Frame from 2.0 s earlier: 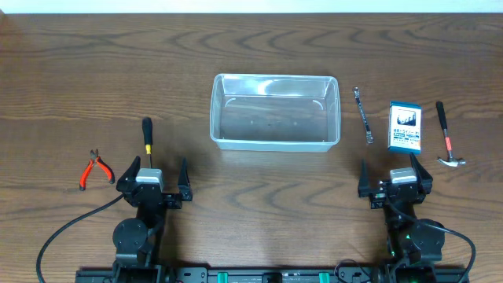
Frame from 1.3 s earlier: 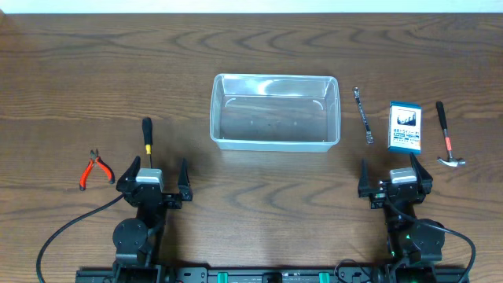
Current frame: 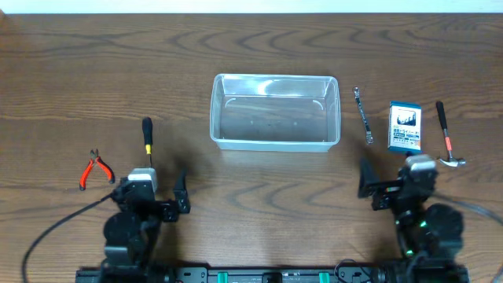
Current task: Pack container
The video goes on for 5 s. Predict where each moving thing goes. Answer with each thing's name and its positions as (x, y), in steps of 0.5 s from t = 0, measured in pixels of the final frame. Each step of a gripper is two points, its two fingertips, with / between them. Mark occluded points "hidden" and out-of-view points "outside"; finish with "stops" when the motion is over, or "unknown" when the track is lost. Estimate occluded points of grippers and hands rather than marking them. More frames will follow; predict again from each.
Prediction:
small metal wrench: (363, 116) (363, 116) (363, 116) (363, 116) (363, 116) (363, 116) (363, 116) (363, 116) (363, 111) (353, 85) (288, 75)
robot's left gripper: (139, 173)/(181, 173) (128, 162)/(174, 160) stops
robot's right gripper: (363, 158)/(406, 153) (385, 135)/(436, 134) (382, 109)/(428, 106) (362, 112)/(398, 103) (354, 123)/(386, 115) (353, 123)/(385, 115) (356, 122)/(373, 117) (361, 121)/(365, 120) (363, 120)/(363, 120) (366, 70)/(366, 70) (278, 94)/(279, 94)

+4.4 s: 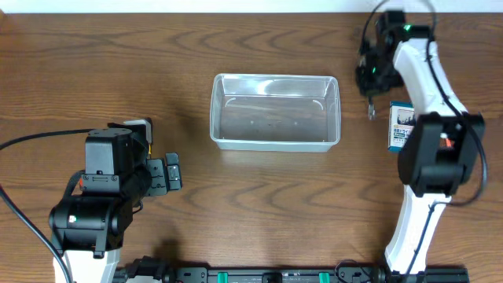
small metal wrench: (369, 89) (289, 69) (283, 97) (276, 125) (275, 130) stops
robot's right gripper: (367, 89)/(368, 89) (287, 83)/(288, 82) (278, 121)/(278, 121) (277, 138)/(284, 116) (333, 69)/(372, 51) (411, 97)/(453, 105) (392, 124)/(430, 131) (387, 127)/(423, 133) (385, 129)/(420, 135) (390, 129)/(423, 137) (394, 131)/(419, 136)

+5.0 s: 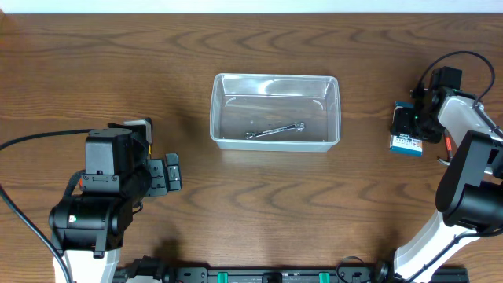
blue and white box: (408, 129) (405, 131) (327, 94) (292, 92) (286, 115) (284, 124) stops
robot's right gripper: (394, 131)/(419, 136) (391, 131)/(415, 136) (326, 70)/(349, 53) (289, 130)/(292, 107) (286, 135)/(291, 114) (294, 108)/(311, 74) (448, 82)/(501, 82) (440, 133)/(479, 140) (433, 142)/(471, 149) (435, 138)/(473, 144) (430, 148)/(467, 155)

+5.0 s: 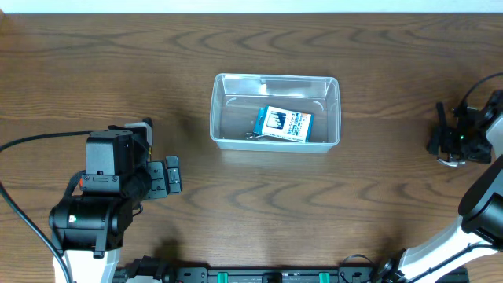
small claw hammer: (448, 135) (447, 136) (447, 136) (445, 136) (444, 137) (411, 119) (328, 72) (291, 94) (286, 105) stops
robot's left gripper: (130, 166)/(175, 164) (130, 166)/(175, 164) (130, 168)/(175, 166) (130, 168)/(175, 166) (130, 168)/(175, 166) (130, 168)/(175, 166) (130, 168)/(175, 166) (130, 168)/(175, 166) (130, 168)/(175, 166) (127, 169)/(173, 167) (112, 143)/(158, 138)
robot's right gripper: (430, 148)/(467, 155) (427, 149)/(463, 155) (434, 147)/(456, 151) (440, 149)/(450, 151) (445, 150)/(445, 150) (441, 138)/(441, 138) (339, 60)/(339, 60) (299, 100)/(299, 100) (295, 115)/(297, 105) (295, 121)/(301, 88) (430, 44)/(487, 30)

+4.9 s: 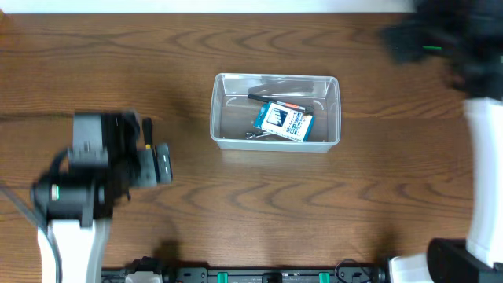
black and yellow screwdriver: (149, 145) (149, 145) (149, 145) (149, 145) (149, 145) (149, 145) (149, 145) (149, 135) (149, 124) (158, 116) (203, 125)
robot's left gripper: (115, 158)/(163, 155) (120, 122)/(159, 120) (130, 127)/(165, 128) (128, 135)/(163, 136) (132, 138)/(166, 137) (135, 138)/(167, 137) (141, 137)/(161, 137) (148, 137)/(154, 137) (148, 137)/(151, 137) (174, 82)/(177, 83) (258, 114)/(258, 117)
robot's right gripper: (394, 33)/(447, 5) (448, 77)/(495, 85) (425, 99)/(465, 109) stops

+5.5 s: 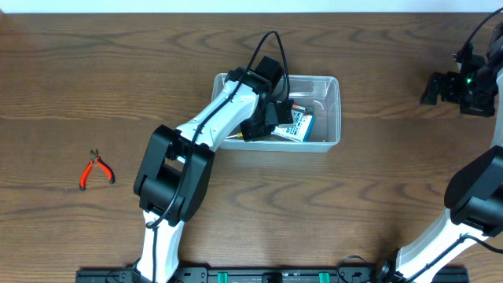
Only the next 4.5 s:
red-handled pliers: (97, 169) (97, 169) (97, 169) (97, 169) (97, 169) (97, 169) (97, 169) (97, 169) (97, 169) (93, 153)
robot's left gripper: (256, 131)/(256, 133) (249, 116)/(253, 137) (78, 71)/(130, 88) (62, 151)/(104, 136) (91, 176)/(127, 161) (100, 175)/(133, 160) (103, 170)/(127, 159) (103, 172)/(116, 164) (107, 169)/(108, 168) (111, 171)/(112, 171)

